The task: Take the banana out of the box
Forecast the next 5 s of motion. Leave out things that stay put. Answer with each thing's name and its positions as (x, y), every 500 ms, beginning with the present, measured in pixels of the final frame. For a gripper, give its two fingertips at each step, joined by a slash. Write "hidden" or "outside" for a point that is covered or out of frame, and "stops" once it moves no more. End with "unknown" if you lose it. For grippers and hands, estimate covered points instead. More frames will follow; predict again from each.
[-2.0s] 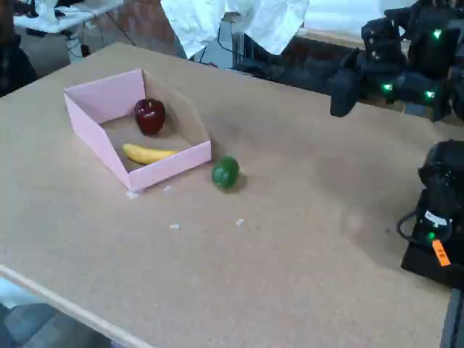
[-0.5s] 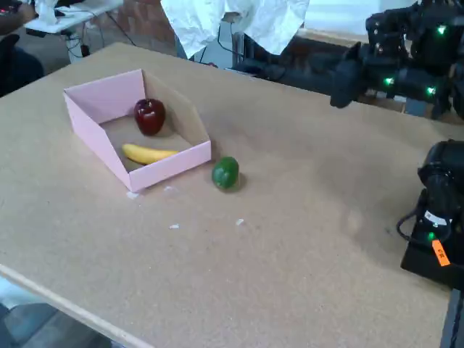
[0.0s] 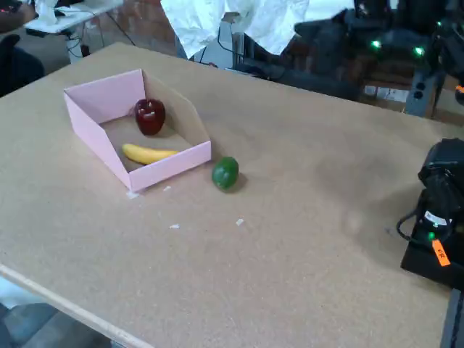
gripper: (292, 29)/(292, 29) (230, 16)/(230, 16) (168, 43)/(170, 41) (147, 79)/(160, 61) (148, 105)/(159, 87) (148, 133)/(160, 115) (145, 138)/(156, 120) (156, 162)/(166, 144) (158, 163)/(170, 146) (161, 177)/(172, 161) (164, 174)/(168, 169)

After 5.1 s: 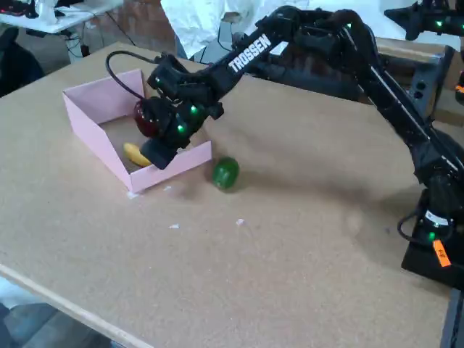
yellow banana: (149, 156) (151, 155) (160, 152) (155, 138) (145, 59) (122, 20) (99, 66) (141, 118) (207, 166) (234, 204) (230, 224)
gripper: (164, 174)/(168, 169) (161, 176)/(169, 166) (163, 185)/(172, 173) (155, 154)/(163, 144) (136, 58)/(146, 49) (122, 34)/(130, 22) (115, 87)/(117, 69) (147, 125)/(151, 105) (209, 181)/(216, 165) (234, 222)/(241, 208) (232, 228)/(239, 214)

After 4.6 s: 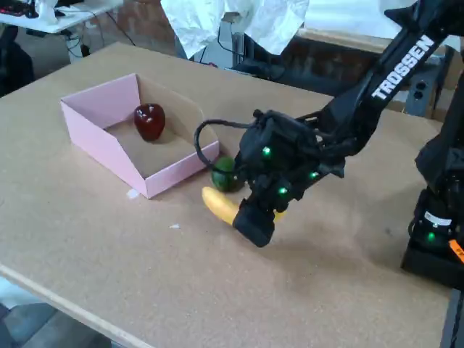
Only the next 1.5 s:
yellow banana: (237, 211) (228, 227) (218, 242) (209, 258)
gripper: (235, 225)/(242, 211) (230, 226)/(237, 213) (220, 222)/(231, 205) (220, 222)/(231, 204)

